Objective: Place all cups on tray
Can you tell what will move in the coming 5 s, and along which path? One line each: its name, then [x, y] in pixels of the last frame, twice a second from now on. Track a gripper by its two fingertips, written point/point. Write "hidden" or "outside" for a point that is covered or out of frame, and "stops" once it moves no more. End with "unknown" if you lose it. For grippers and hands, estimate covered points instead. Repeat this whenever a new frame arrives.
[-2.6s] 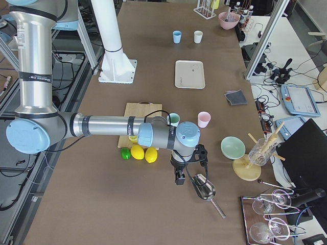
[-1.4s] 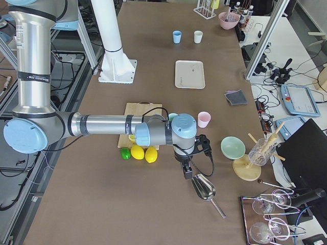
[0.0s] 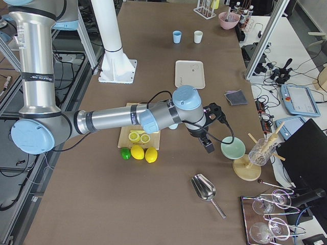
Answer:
cream cup: [198, 37] [198, 37] [198, 37] [198, 37] [198, 37] [198, 37] [199, 37] [200, 38] [201, 39] [200, 49] [199, 58]
robot's left gripper: outside outside outside [197, 10]/[197, 12] [199, 22]/[198, 25] [200, 27]/[198, 31] [199, 30]/[198, 35] [197, 36]/[197, 37] [201, 38]/[201, 38] [201, 48]/[201, 49] [198, 58]/[198, 59]
robot's right gripper: [199, 135]/[210, 150] [206, 117]/[215, 131] [204, 102]/[209, 116] [200, 99]/[203, 111] [198, 98]/[201, 111] stops

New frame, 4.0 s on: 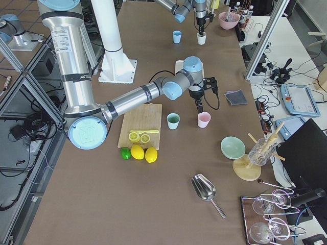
cream cup: [201, 38] [200, 48] [199, 58] [198, 60] stops
blue cup: [177, 37] [177, 37] [177, 37] [177, 37] [177, 37] [177, 37] [177, 37] [177, 37] [177, 37] [177, 40] [179, 47]
robot's left gripper: [201, 38]/[201, 38] [201, 48]/[201, 48] [198, 58]/[198, 58] [197, 59]/[197, 61] [202, 38]/[201, 43] [190, 24]/[187, 28] [183, 25]/[180, 29] [179, 29]/[176, 33] [177, 32]/[175, 36] [178, 36]/[177, 36] [182, 40]/[182, 40]

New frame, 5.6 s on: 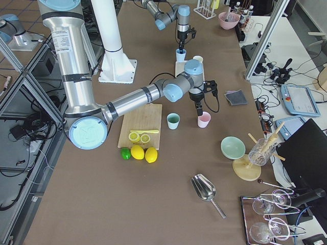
pink cup: [204, 119] [204, 119] [204, 119] [204, 119] [204, 119] [204, 119] [204, 119] [204, 113] [204, 98] [202, 87] [198, 80]
robot's left gripper: [181, 54]/[181, 54] [181, 58]/[181, 58] [184, 53]/[183, 57] [195, 35]/[193, 40] [198, 20]/[195, 24] stops
robot's right gripper: [197, 103]/[200, 115] [197, 103]/[200, 115] [198, 103]/[200, 115] [202, 106]/[204, 117] [204, 112]/[207, 124] [203, 118]/[206, 130] [202, 120]/[205, 129] [205, 121]/[205, 121] [207, 103]/[207, 104] [199, 85]/[199, 85] [196, 79]/[196, 80]

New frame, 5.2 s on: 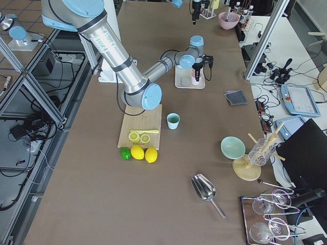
green cup: [173, 121] [173, 121] [173, 121] [173, 121] [173, 121] [174, 121] [174, 121] [179, 102] [184, 82] [184, 78] [184, 76]
robot's right gripper: [198, 77]/[198, 81] [200, 76]/[201, 86] [185, 98]/[187, 109] [173, 117]/[176, 130] [175, 122]/[177, 133] [174, 123]/[177, 132] [176, 125]/[176, 126] [182, 109]/[182, 110] [184, 84]/[184, 84] [185, 77]/[185, 78] [186, 73]/[186, 80]

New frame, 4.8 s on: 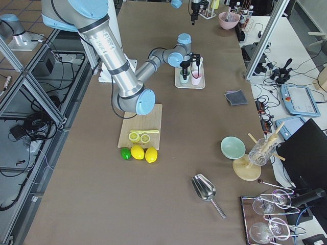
robot's left gripper: [195, 19]/[192, 24] [195, 19]/[192, 24] [196, 18]/[193, 23] [198, 1]/[194, 5] outside outside outside outside stops
robot's right gripper: [185, 75]/[185, 79] [192, 71]/[193, 81] [201, 95]/[205, 106] [190, 132]/[198, 146] [164, 166]/[169, 184] [168, 166]/[173, 184] [170, 162]/[175, 180] stops

